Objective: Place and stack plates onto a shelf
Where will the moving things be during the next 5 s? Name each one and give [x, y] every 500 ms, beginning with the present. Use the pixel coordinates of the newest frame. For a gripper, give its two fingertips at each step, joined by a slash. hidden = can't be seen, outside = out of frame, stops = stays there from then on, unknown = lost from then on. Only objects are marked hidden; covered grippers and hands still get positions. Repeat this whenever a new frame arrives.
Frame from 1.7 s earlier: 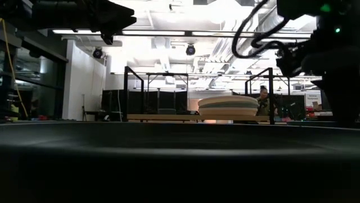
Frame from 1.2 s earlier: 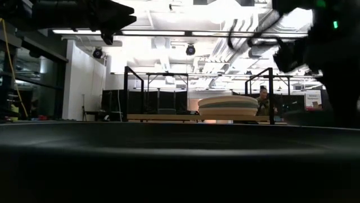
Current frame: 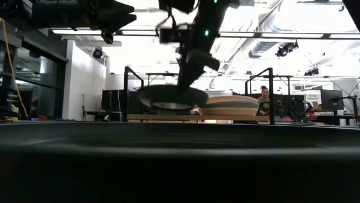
dark green plate: [173, 98] [171, 101] [165, 102] [166, 107] stops
dark green plate: [180, 161] [180, 161] [180, 161] [180, 161] [180, 161] [180, 161] [180, 161] [180, 144] [179, 116] [179, 87] [174, 82]
robot's right gripper: [179, 92]/[179, 92] [172, 95]/[172, 95] [168, 92]/[169, 92] [178, 88]/[178, 88] [232, 69]/[230, 80] [245, 112]/[251, 119] [251, 142]/[256, 144] [247, 132]/[247, 132] [218, 71]/[218, 71] [206, 62]/[206, 62] [196, 84]/[196, 84]

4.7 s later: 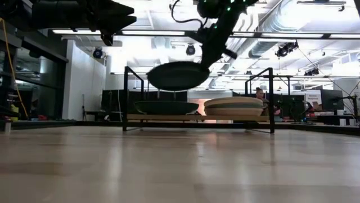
dark green plate: [178, 76] [171, 87] [167, 97] [166, 104] stops
pink plate: hidden hidden hidden hidden hidden hidden hidden hidden hidden [234, 26] [208, 48]
robot's right gripper: [202, 70]/[202, 70] [192, 84]/[192, 84] [190, 83]/[191, 84] [187, 82]/[195, 86] [215, 81]/[218, 84] outside outside outside outside [269, 50]/[269, 50] [208, 57]/[208, 57]

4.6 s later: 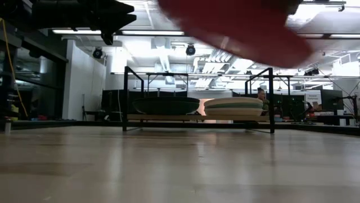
pink plate: [234, 26] [202, 54] [170, 82] [166, 90] [170, 93] [170, 96] [166, 99] stops
robot's left gripper: [137, 17]/[135, 11] [137, 16]/[135, 10] [137, 17]/[135, 10] [137, 19]/[135, 12] [137, 19]/[135, 12] [137, 18]/[135, 12] [137, 20]/[135, 13] [137, 18]/[136, 12] [138, 22]/[137, 17] [112, 25]/[112, 25] [103, 44]/[103, 44]
robot's right gripper: [239, 49]/[239, 49] [206, 63]/[206, 63] [189, 84]/[189, 84] [193, 88]/[193, 88] [193, 87]/[193, 87] [191, 86]/[193, 87] [195, 81]/[203, 85] [205, 57]/[209, 65] [196, 19]/[197, 26] [196, 21]/[198, 29] [196, 22]/[198, 30]

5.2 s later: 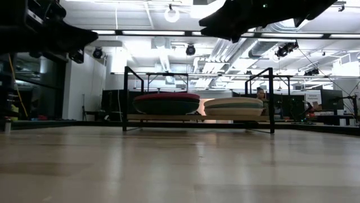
robot's left gripper: [99, 37]/[99, 37] [95, 29]/[95, 29] [95, 30]/[95, 30] [95, 30]/[95, 30] [95, 30]/[95, 30] [95, 30]/[95, 30] [95, 30]/[95, 30] [92, 52]/[92, 52] [91, 47]/[91, 47] stops
robot's right gripper: [199, 24]/[200, 32] [233, 40]/[231, 48] [262, 29]/[258, 38] [274, 40]/[268, 49] [279, 50]/[273, 58] [277, 53]/[276, 54] [279, 61]/[278, 62] [279, 60]/[278, 61] [281, 40]/[280, 41] [281, 43]/[280, 44] [281, 43]/[280, 44]

